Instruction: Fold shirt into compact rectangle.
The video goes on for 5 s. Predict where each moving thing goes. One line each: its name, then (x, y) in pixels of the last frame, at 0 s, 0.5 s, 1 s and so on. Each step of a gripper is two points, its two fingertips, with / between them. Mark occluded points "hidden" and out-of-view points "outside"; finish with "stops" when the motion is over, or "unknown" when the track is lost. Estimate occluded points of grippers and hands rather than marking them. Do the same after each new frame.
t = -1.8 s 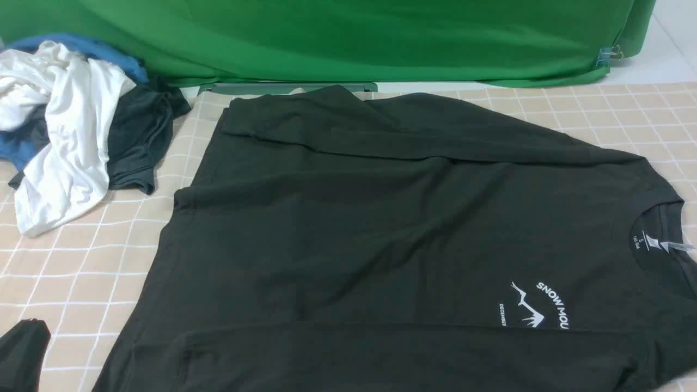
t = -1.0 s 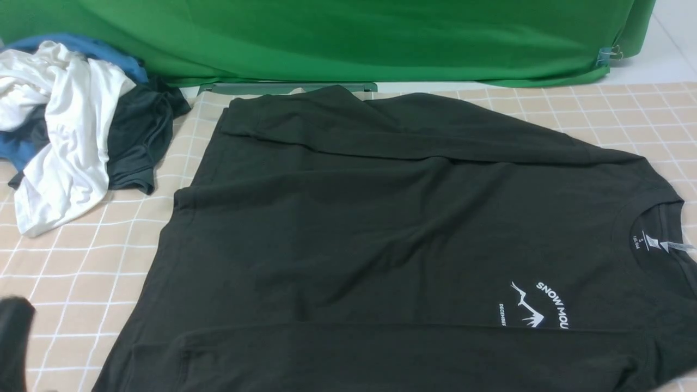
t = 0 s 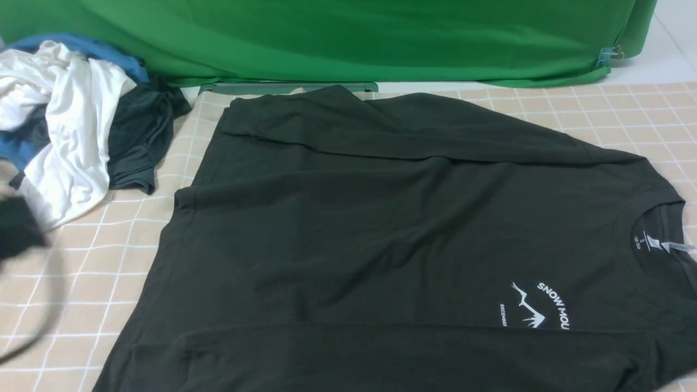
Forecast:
robot's left gripper: (26, 213)/(29, 212) (140, 383)/(142, 383) (133, 340)/(169, 346) (145, 361)/(182, 367) (160, 309)/(166, 309) (177, 146)/(182, 147) (194, 152)/(199, 155) (187, 116)/(222, 117) (227, 105)/(257, 103) (219, 123)/(247, 122) (230, 123)/(233, 123)
robot's right gripper: outside outside (683, 235)/(686, 233) (681, 230)/(685, 228) (681, 229)/(685, 227) (682, 219)/(687, 218) stops

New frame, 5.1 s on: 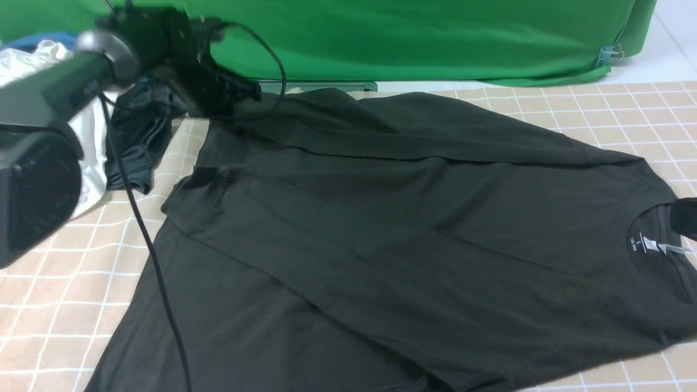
robot's left gripper: (226, 112)/(229, 112) (223, 93)/(227, 93) (218, 107)/(243, 108) (231, 108)/(234, 108) (226, 101)/(229, 102) (217, 52)/(220, 52) (183, 164)/(186, 164) (170, 260)/(186, 261) (116, 322)/(155, 327) (84, 389)/(131, 388) (123, 387)/(127, 387)
robot's right gripper: (679, 215)/(685, 213) (677, 222)/(684, 221) (676, 229)/(683, 227) (676, 228)/(683, 226) (676, 228)/(683, 226) (677, 223)/(684, 221) (676, 225)/(684, 223) (675, 225)/(685, 222) (670, 253)/(682, 249) (670, 250)/(683, 246) (670, 299)/(683, 295)

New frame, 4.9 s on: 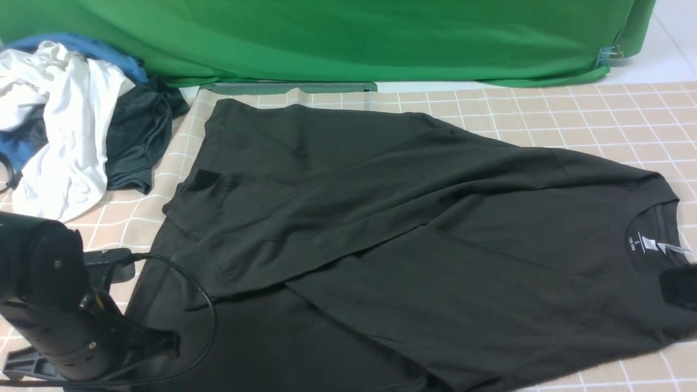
dark long-sleeve shirt: (394, 256) (390, 258) (389, 259) (399, 226) (400, 196) (403, 176) (414, 177) (423, 177) stops
robot's left gripper: (123, 391)/(130, 390) (94, 376)/(98, 375) (96, 372)/(100, 371) (131, 266)/(135, 265) (166, 124)/(169, 122) (199, 80)/(201, 78) (208, 85)/(212, 83) (181, 104)/(203, 100) (173, 160)/(177, 160) (171, 184)/(220, 179) (202, 206)/(211, 205)
robot's right gripper: (668, 285)/(681, 281) (626, 354)/(656, 341) (556, 377)/(592, 345) (582, 327)/(585, 324) (607, 192)/(610, 190) (574, 141)/(577, 140) (556, 131)/(559, 129) (584, 118)/(595, 114) (624, 146)/(627, 145) (618, 151)/(621, 150) outside

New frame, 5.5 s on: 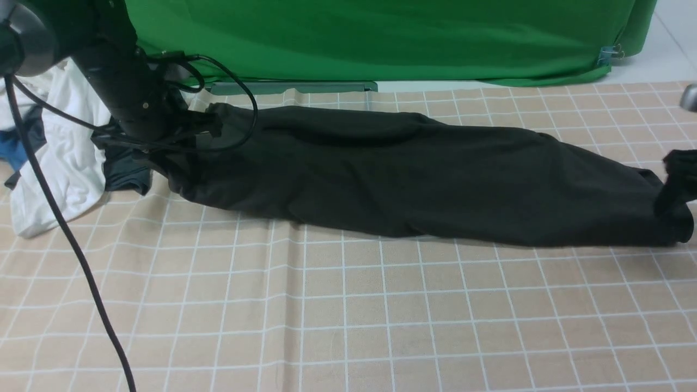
dark long-sleeve shirt: (425, 179) (391, 255) (365, 318) (365, 329) (365, 329) (367, 327) (369, 326) (370, 324) (372, 324) (372, 324) (383, 323)
robot's left gripper: (186, 178)/(195, 177) (159, 179)/(169, 179) (57, 360)/(70, 359) outside/(47, 372) (151, 347)/(155, 346) (178, 348)/(179, 348) (179, 343)/(181, 343) stops
robot's right gripper: (659, 212)/outside (669, 239)/(673, 239) outside outside (638, 303)/(641, 302) (491, 283)/(521, 264) (500, 296)/(504, 293) (518, 272)/(546, 251) (608, 286)/(648, 271) (612, 297)/(617, 294) (650, 279)/(654, 278)

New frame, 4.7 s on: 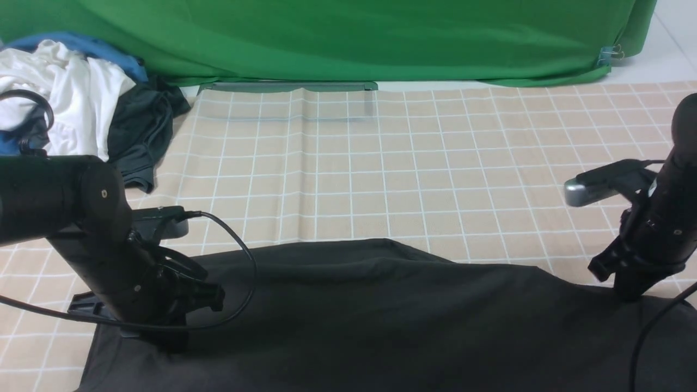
dark long-sleeve shirt: (372, 324) (390, 322) (390, 322) (390, 322) (385, 322) (372, 318) (375, 321) (375, 321) (371, 321) (370, 321) (405, 321)
robot's left gripper: (181, 343)/(182, 343) (183, 338)/(184, 338) (153, 264)/(155, 264) (122, 275)/(156, 270) (144, 270)/(146, 270) (120, 229)/(121, 229) (157, 229)/(169, 228) (256, 390)/(257, 390) (246, 367)/(248, 367) (236, 351)/(238, 351) (235, 354)/(237, 355)
robot's right gripper: (623, 295)/(626, 293) (653, 272)/(661, 270) (656, 246)/(691, 240) (651, 227)/(684, 222) (651, 227)/(683, 221) (651, 227)/(683, 221) (605, 236)/(617, 234) (613, 326)/(616, 326) (696, 347)/outside (669, 337)/outside (696, 342)/outside

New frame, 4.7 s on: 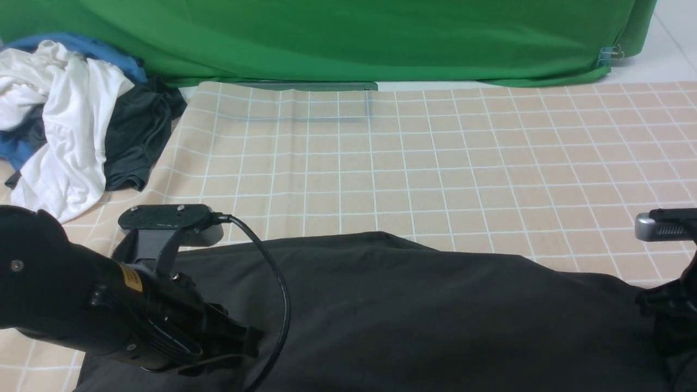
dark long-sleeve shirt: (370, 321) (422, 320) (423, 317) (379, 311) (335, 317) stops
robot's left gripper: (236, 354)/(237, 354) (233, 360)/(235, 361) (153, 298)/(155, 298) (26, 282)/(28, 282) (45, 258)/(47, 257) (73, 245)/(75, 245) (236, 234)/(238, 233) (248, 360)/(250, 360) (243, 340)/(245, 340) outside (209, 366)/(211, 366)
robot's right gripper: (660, 350)/outside outside (682, 218)/(690, 218) (397, 238)/(403, 236) (216, 300)/(228, 294) (262, 259)/(287, 240) (418, 290)/(421, 288) (453, 369)/(455, 367) (444, 356)/(447, 354) (440, 387)/(442, 385) (445, 373)/(447, 371)

